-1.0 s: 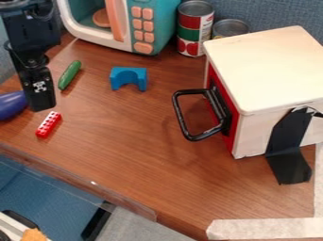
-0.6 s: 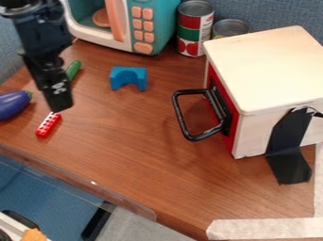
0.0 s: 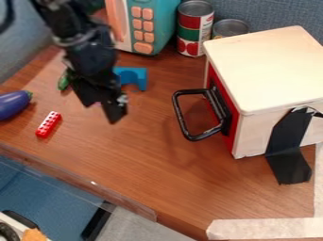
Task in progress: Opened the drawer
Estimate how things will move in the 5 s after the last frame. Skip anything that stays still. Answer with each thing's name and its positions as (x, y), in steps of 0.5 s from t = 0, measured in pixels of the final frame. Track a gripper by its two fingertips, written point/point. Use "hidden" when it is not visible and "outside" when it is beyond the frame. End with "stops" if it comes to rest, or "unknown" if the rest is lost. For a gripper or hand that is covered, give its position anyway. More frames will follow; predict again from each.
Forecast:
red-fronted wooden drawer with black handle: (262, 101) (262, 101) (262, 101) (262, 101) (261, 101) (258, 101) (254, 102) (237, 104) (213, 107) (205, 109) (201, 110)
black robot gripper: (87, 106)/(114, 123) (117, 105)/(149, 115) (137, 101)/(176, 100) (154, 114)/(192, 107) (165, 122)/(198, 115) (168, 127)/(189, 122) (171, 131)/(181, 128) (151, 130)/(163, 127) (125, 131)/(137, 129) (117, 133)/(129, 130) (108, 134)/(127, 128)

